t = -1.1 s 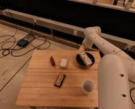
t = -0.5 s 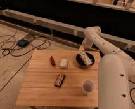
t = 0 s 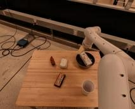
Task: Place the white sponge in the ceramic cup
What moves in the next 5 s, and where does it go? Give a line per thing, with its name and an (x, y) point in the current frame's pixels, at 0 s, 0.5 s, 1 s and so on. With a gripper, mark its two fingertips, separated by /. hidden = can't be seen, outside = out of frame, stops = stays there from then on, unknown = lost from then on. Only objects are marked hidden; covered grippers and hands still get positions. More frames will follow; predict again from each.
robot's right gripper: (88, 50)/(79, 55) (88, 50)/(79, 55) (88, 50)/(79, 55) (88, 50)/(79, 56) (82, 54)/(72, 60) (75, 57)/(65, 63) (69, 59)/(59, 66) (67, 60)/(57, 66) (68, 60)/(58, 66) (66, 62)/(61, 65) (64, 62)/(63, 63)

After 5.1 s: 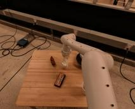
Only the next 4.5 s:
white sponge: (65, 62) (70, 61) (77, 64) (83, 69) (88, 73) (89, 78) (88, 81) (88, 82) (88, 85) (89, 88)
robot's right gripper: (64, 62)/(64, 62) (69, 60)/(69, 61) (76, 62)/(75, 63) (82, 66)/(81, 67) (86, 70)/(86, 71) (87, 75)/(87, 76) (86, 77)/(85, 82) (87, 72)/(85, 86) stops

